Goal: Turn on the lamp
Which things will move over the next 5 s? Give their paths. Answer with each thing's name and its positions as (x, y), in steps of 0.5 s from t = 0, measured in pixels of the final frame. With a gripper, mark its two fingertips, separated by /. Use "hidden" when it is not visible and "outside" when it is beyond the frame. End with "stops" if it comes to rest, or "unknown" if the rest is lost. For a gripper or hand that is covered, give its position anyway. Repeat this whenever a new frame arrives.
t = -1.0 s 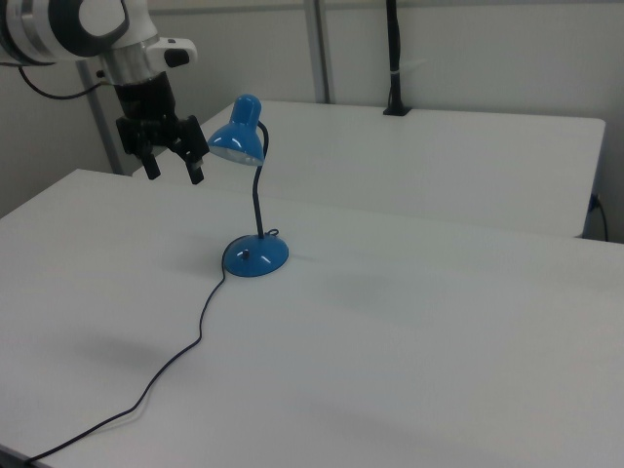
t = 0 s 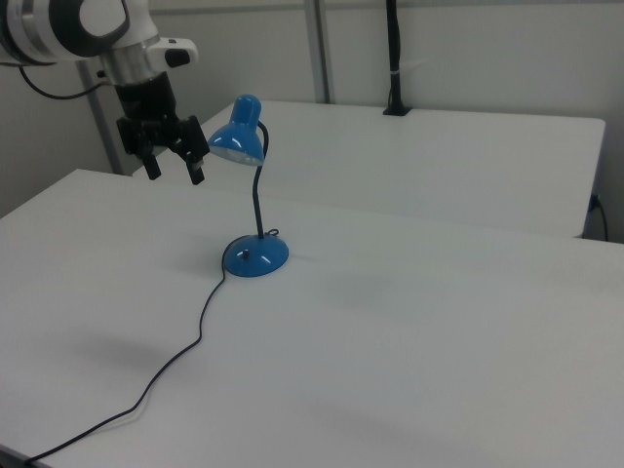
gripper: (198, 181)/(159, 178) (189, 187)/(173, 186) (182, 187)/(181, 187) (182, 187)/(182, 187) (178, 213)/(177, 213) (180, 240)/(180, 240) (208, 246)/(207, 246) (223, 256)/(223, 256) (234, 248)/(234, 248) (247, 244)/(246, 244) (246, 250)/(246, 250)

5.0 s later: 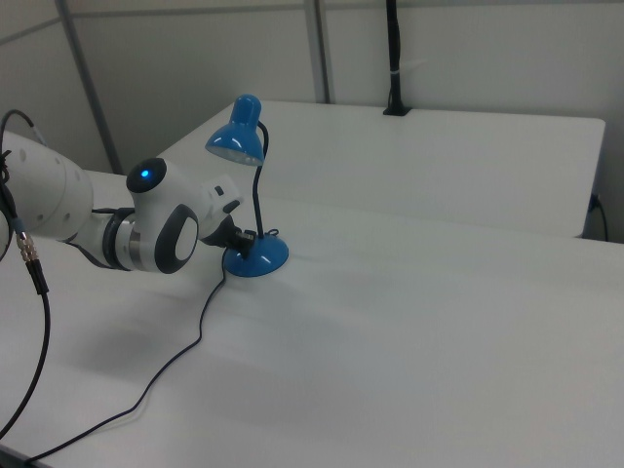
gripper: (246, 250)/(246, 250) (246, 248)/(245, 248) (247, 248)/(246, 248) (244, 251)/(244, 251) (223, 262)/(223, 262) (191, 239)/(191, 239) (174, 192)/(174, 192) (176, 182)/(176, 182) (181, 183)/(181, 183) (181, 184)/(181, 184) (188, 185)/(169, 182)

